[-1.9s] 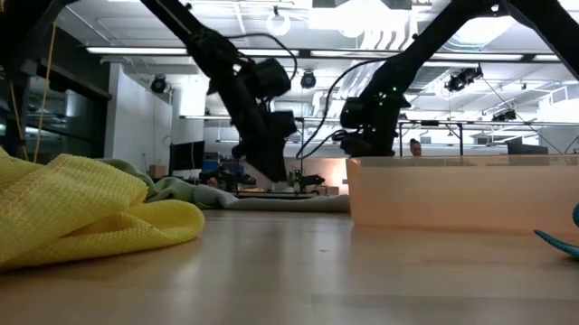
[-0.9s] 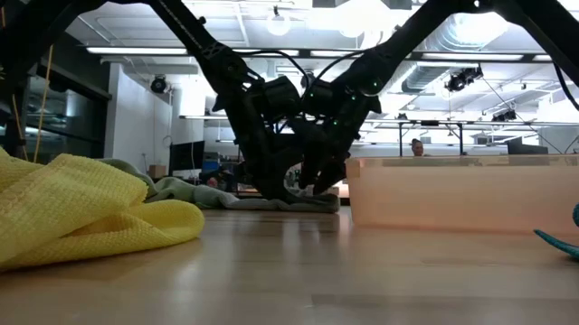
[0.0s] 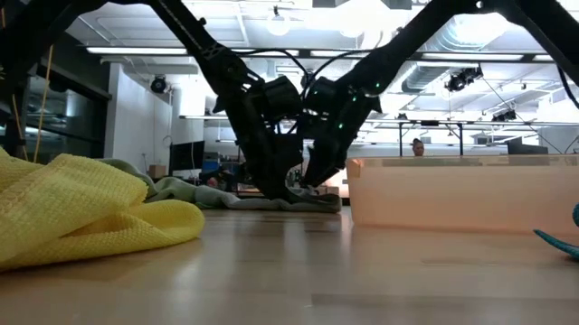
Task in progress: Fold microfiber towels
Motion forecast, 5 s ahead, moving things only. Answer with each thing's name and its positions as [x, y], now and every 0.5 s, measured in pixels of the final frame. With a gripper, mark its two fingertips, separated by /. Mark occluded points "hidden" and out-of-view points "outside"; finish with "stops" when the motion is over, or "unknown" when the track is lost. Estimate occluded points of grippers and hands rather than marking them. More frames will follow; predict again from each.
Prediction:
grey microfiber towel: [270, 200] [274, 201] [279, 202] [283, 202] [283, 203] [284, 203] [284, 203] [285, 203] [291, 204] [302, 204] [314, 203]
robot's left gripper: [279, 211]/[282, 211] [281, 210]/[284, 210] [290, 205]/[293, 205] [294, 202]/[296, 203] [318, 181]/[321, 182] [328, 123]/[331, 123] [248, 177]/[249, 177] [244, 207]/[245, 206] [249, 203]/[251, 203] [274, 171]/[275, 170] [252, 171]/[260, 168]
robot's right gripper: [305, 186]/[309, 188] [298, 188]/[302, 189] [303, 175]/[305, 179] [331, 165]/[333, 169] [348, 113]/[351, 117] [361, 78]/[365, 83] [364, 91]/[367, 100] [332, 153]/[336, 162] [338, 204]/[347, 207] [356, 195]/[362, 195] [347, 158]/[354, 161]

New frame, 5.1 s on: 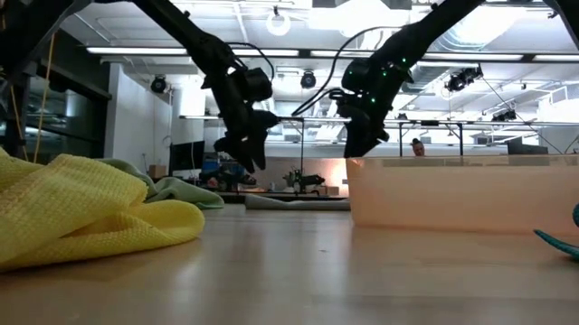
grey microfiber towel: [317, 203] [317, 203] [317, 203] [308, 202] [309, 202] [309, 202] [311, 199] [314, 189] [316, 179] [315, 156] [319, 184]
robot's left gripper: [254, 174]/[263, 171] [247, 196]/[260, 196] [251, 207]/[263, 209] [252, 206]/[252, 206] [253, 206]/[253, 206] [255, 206]/[255, 206] [257, 204]/[257, 204] [260, 174]/[260, 174] [265, 167]/[265, 167] [267, 137]/[267, 137] [269, 170]/[269, 170]
robot's right gripper: [346, 157]/[352, 160] [346, 157]/[352, 160] [345, 156]/[351, 160] [360, 162]/[367, 165] [361, 187]/[371, 191] [359, 196]/[370, 198] [364, 208]/[368, 208] [366, 171]/[366, 171] [374, 169]/[374, 169] [368, 148]/[368, 148] [375, 169]/[375, 169]

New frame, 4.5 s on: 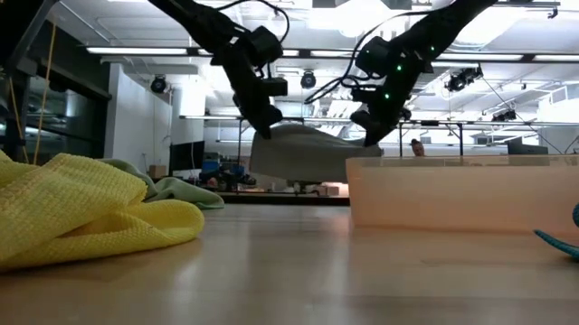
grey microfiber towel: [315, 156] [319, 184] [319, 193] [320, 196] [321, 200] [321, 201] [318, 201] stops
robot's left gripper: [267, 137]/[267, 137] [269, 170]/[269, 170] [266, 181]/[266, 181] [259, 193]/[259, 193] [245, 184]/[250, 189] [263, 154]/[270, 151] [263, 196]/[270, 194] [248, 206]/[253, 206] [253, 160]/[260, 157] [222, 185]/[242, 180] [224, 207]/[249, 200]
robot's right gripper: [368, 148]/[368, 148] [375, 169]/[375, 169] [388, 188]/[388, 188] [392, 194]/[392, 194] [389, 186]/[398, 187] [382, 147]/[395, 153] [376, 182]/[387, 189] [386, 189]/[390, 191] [383, 156]/[388, 159] [379, 152]/[391, 160] [379, 152]/[391, 160]

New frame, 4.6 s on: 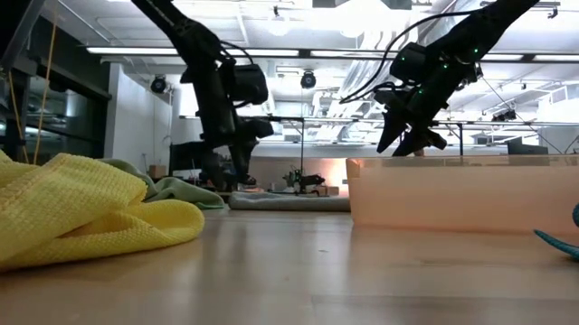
grey microfiber towel: [317, 202] [315, 199] [313, 196] [315, 194] [328, 192] [341, 191] [342, 189] [326, 188] [329, 184] [337, 186] [339, 189]
robot's left gripper: [223, 190]/[245, 185] [230, 208]/[254, 200] [242, 207]/[252, 203] [235, 168]/[235, 168] [247, 157]/[247, 157] [288, 158]/[288, 158] [274, 165]/[275, 165] [260, 154]/[260, 154] [291, 143]/[291, 143] [311, 147]/[312, 147] [326, 163]/[330, 161]
robot's right gripper: [379, 152]/[391, 160] [379, 152]/[391, 160] [379, 152]/[391, 160] [379, 152]/[391, 161] [372, 148]/[384, 157] [400, 184]/[414, 190] [408, 196]/[409, 196] [394, 203]/[394, 203] [363, 203]/[363, 203] stops

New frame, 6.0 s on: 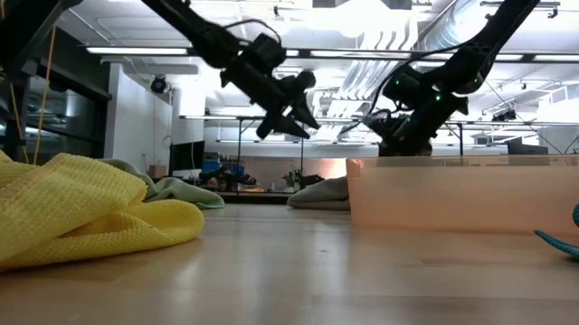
grey microfiber towel: [340, 193] [342, 195] [343, 197] [344, 198] [344, 198] [344, 200] [369, 166] [411, 108] [420, 124] [422, 159] [422, 188]
robot's left gripper: [310, 137]/[318, 129] [320, 97]/[323, 84] [293, 20]/[293, 5] outside outside outside outside outside stops
robot's right gripper: [369, 179]/[369, 179] [341, 174]/[341, 174] [358, 183]/[358, 183] [333, 149]/[335, 151] [326, 185]/[330, 191] [340, 211]/[342, 212] [351, 192]/[351, 192] [396, 99]/[396, 99] [421, 137]/[421, 137] [415, 183]/[415, 183] [410, 183]/[410, 186]

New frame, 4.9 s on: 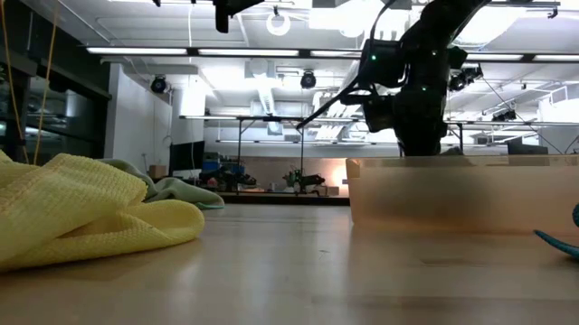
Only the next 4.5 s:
grey microfiber towel: [423, 187] [417, 192] [382, 192] [359, 192] stops
translucent pink plastic bin: [472, 194] [469, 194] [442, 194] [412, 193] [406, 192] stops
robot's left gripper: outside outside outside outside outside outside outside [257, 21]/[261, 7] [133, 101]/[141, 97] [41, 150]/[49, 153]
robot's right gripper: [411, 184]/[412, 186] [385, 181]/[387, 187] [342, 183]/[338, 184] [312, 168]/[308, 166] [348, 160]/[344, 163] [356, 139]/[357, 147] [387, 192]/[387, 192] [379, 122]/[379, 123] [377, 110]/[378, 111] [374, 107]/[375, 108]

